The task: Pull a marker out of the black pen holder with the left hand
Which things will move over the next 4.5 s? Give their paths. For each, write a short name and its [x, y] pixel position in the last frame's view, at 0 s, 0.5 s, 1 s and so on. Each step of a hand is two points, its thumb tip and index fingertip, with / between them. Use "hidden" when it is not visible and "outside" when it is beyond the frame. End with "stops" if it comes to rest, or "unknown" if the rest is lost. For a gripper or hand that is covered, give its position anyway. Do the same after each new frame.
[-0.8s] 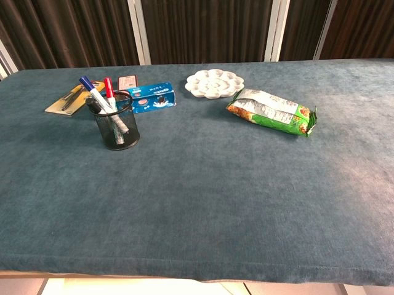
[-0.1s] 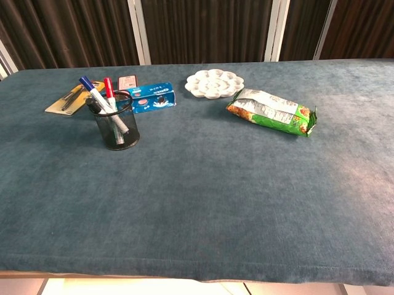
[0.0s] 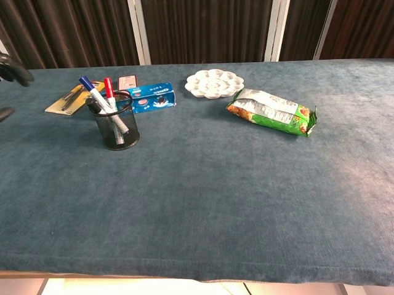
white marker with black cap: [106, 117] [106, 117] [106, 117] [106, 114] [80, 91] [97, 70] [142, 86] [165, 112] [156, 138] [150, 153]
left robot hand: [14, 110]/[32, 80] [65, 112]/[79, 91] [88, 110]/[94, 99] [91, 105]/[93, 96] [57, 81]/[61, 71] [68, 60]/[72, 49] [123, 77]/[128, 73] [155, 100]/[162, 64] [70, 113]/[84, 53] [7, 119]/[25, 55]

